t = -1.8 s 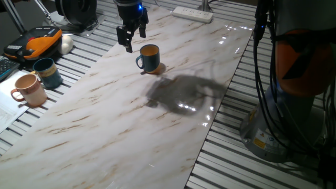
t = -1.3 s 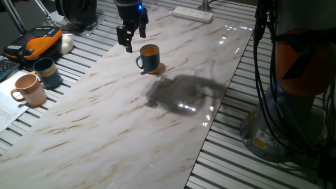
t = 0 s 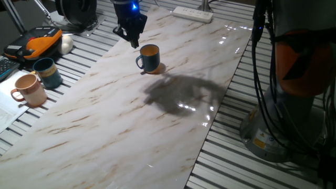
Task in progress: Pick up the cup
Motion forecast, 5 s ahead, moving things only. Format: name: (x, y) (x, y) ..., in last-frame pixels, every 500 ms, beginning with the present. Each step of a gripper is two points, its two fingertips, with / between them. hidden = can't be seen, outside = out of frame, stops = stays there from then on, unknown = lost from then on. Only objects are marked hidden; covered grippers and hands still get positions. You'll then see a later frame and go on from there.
gripper: (134, 47)/(136, 46) (134, 47)/(134, 47) (134, 46)/(134, 46) (133, 46)/(133, 46) (133, 45)/(133, 45) (135, 42)/(135, 42) (135, 42)/(135, 42) (136, 41)/(136, 41) (137, 40)/(137, 40) stops

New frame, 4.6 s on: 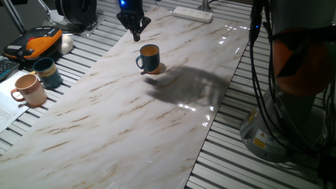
gripper: (137, 40)/(137, 40) (139, 40)/(139, 40) (139, 42)/(139, 42) (137, 44)/(139, 45) (135, 44)/(140, 47) (134, 43)/(139, 46) (134, 43)/(139, 46) (134, 45)/(139, 47) (134, 45)/(139, 48) (136, 46)/(137, 47) (136, 47)/(136, 47)

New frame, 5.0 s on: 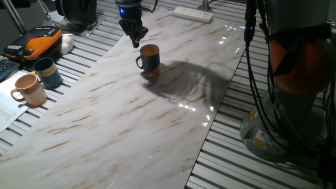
gripper: (136, 47)/(136, 47) (136, 47)/(136, 47) (136, 47)/(136, 47) (136, 46)/(136, 46) (135, 44)/(135, 44) (134, 45)/(135, 45) (130, 44)/(135, 47) (126, 39)/(132, 43) (126, 41)/(131, 45) (128, 44)/(131, 47) (128, 44)/(131, 46)

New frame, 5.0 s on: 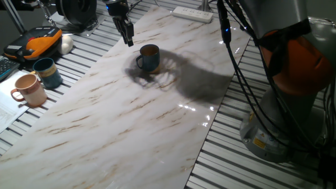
gripper: (128, 44)/(131, 46) (127, 43)/(131, 45) (127, 42)/(131, 45) (130, 46)/(134, 48) (132, 49)/(136, 52) (134, 52)/(138, 54) (134, 53)/(138, 56) (136, 54)/(139, 57) stops

